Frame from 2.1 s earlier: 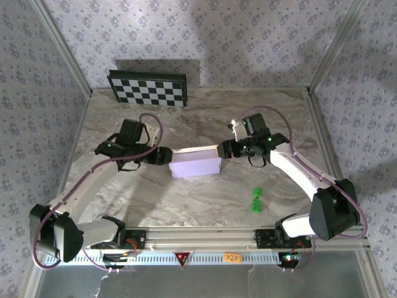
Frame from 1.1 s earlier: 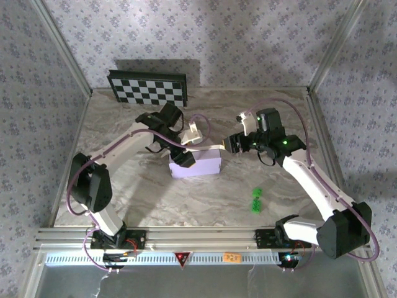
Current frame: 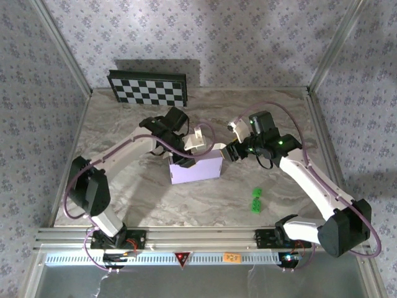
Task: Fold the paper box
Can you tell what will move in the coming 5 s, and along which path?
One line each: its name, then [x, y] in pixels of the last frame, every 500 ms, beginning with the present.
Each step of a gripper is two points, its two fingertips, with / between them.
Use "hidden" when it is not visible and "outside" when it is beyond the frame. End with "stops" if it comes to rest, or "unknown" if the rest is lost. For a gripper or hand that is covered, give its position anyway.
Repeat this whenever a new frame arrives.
robot's right gripper: [223, 151]/[233, 143] [221, 155]/[228, 148] [221, 153]/[225, 148] [221, 152]/[223, 150] stops

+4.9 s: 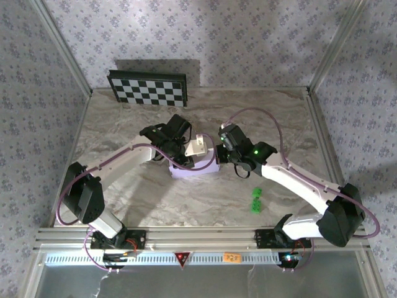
robot's left gripper: [190, 155]/[192, 164] [190, 154]/[192, 165] [179, 139]/[188, 152] [154, 160]/[168, 166] [153, 163]/[163, 166] [159, 164]/[161, 165] [163, 163]/[163, 163] [165, 162]/[165, 162] [167, 159]/[167, 159] [165, 161]/[166, 161] [164, 162]/[165, 162]

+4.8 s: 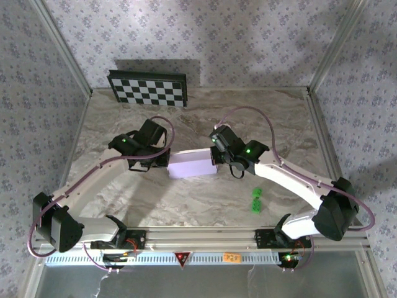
robot's left gripper: [164, 161]/[165, 161] [164, 164]/[165, 164] [160, 160]/[164, 160] [159, 152]/[163, 152] [162, 154]/[165, 154] [163, 156]/[166, 156] [163, 156]/[166, 156] [163, 157]/[166, 157] [163, 158]/[166, 157] [165, 159]/[166, 159] [165, 161]/[165, 161]
robot's right gripper: [217, 151]/[218, 151] [217, 152]/[217, 152] [215, 152]/[215, 152] [215, 152]/[215, 152] [215, 153]/[215, 153] [215, 155]/[217, 154] [212, 145]/[213, 145] [215, 151]/[215, 151] stops

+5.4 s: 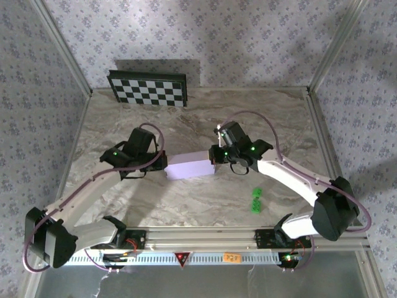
lavender paper box: [189, 165] [189, 165] [188, 165] [188, 165] [188, 165] [185, 166] [187, 144] [190, 128] [189, 147] [188, 147] [154, 133]
robot's left gripper: [164, 163]/[165, 163] [164, 159]/[165, 159] [168, 162]/[168, 162] [164, 160]/[169, 159] [147, 161]/[162, 156] [158, 163]/[169, 159] [160, 141]/[172, 136] [165, 127]/[177, 124] [160, 146]/[174, 143] [164, 149]/[175, 146] [125, 137]/[136, 131]
robot's right gripper: [211, 156]/[212, 156] [209, 153]/[209, 153] [209, 153]/[209, 153] [208, 152]/[208, 152] [210, 140]/[220, 142] [200, 150]/[210, 152] [200, 129]/[210, 131] [202, 122]/[213, 123] [206, 141]/[218, 142] [201, 145]/[211, 147] [162, 127]/[170, 129]

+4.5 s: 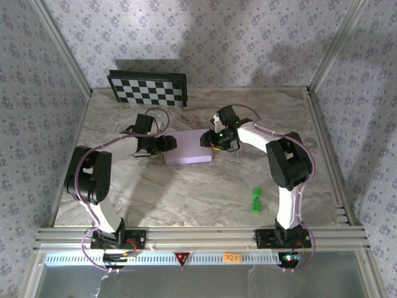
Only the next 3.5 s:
lavender paper box: [188, 147] [154, 133] [133, 125] stops
robot's left gripper: [165, 149]/[175, 146] [126, 137]/[137, 131] [109, 126]/[119, 119] [104, 123]/[118, 114] [111, 134]/[131, 127] [116, 145]/[137, 144] stops
robot's right gripper: [201, 145]/[211, 147] [162, 128]/[171, 130] [146, 124]/[154, 126] [156, 126]/[166, 127] [204, 129]/[222, 126] [253, 149]/[273, 145] [264, 145]/[285, 145] [264, 141]/[285, 141]

